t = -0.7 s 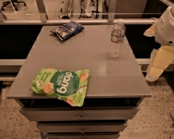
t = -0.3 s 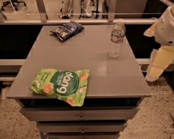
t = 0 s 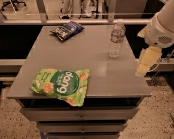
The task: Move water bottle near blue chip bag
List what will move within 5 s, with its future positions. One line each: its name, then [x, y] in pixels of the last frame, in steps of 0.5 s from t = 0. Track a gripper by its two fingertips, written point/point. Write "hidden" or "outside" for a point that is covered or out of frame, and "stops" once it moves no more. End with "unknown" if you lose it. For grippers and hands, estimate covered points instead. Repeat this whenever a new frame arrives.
clear plastic water bottle: [117, 40] [116, 39] [111, 38] [104, 38] [96, 38] [96, 39] stops
robot gripper: [139, 75]/[138, 35] [123, 67]/[126, 36] [115, 63]/[123, 36] [112, 59]/[124, 36] [111, 57]/[124, 36] [106, 54]/[119, 33] [101, 50]/[113, 30] [98, 51]/[109, 31] [97, 49]/[105, 35] [99, 45]/[103, 39] [100, 45]/[103, 40]

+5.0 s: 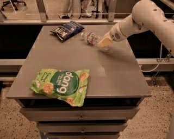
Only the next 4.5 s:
clear plastic water bottle: [95, 40] [90, 38] [84, 36] [79, 36] [75, 39] [74, 41] [73, 42] stops
robot gripper: [100, 45]/[103, 40] [94, 43]/[97, 37] [89, 41]/[92, 35] [84, 40]/[87, 34] [80, 43]/[83, 37] [78, 45]/[81, 38] [77, 48]/[83, 36] [78, 50]/[87, 32] [83, 49]/[93, 29] [94, 47]/[104, 25]

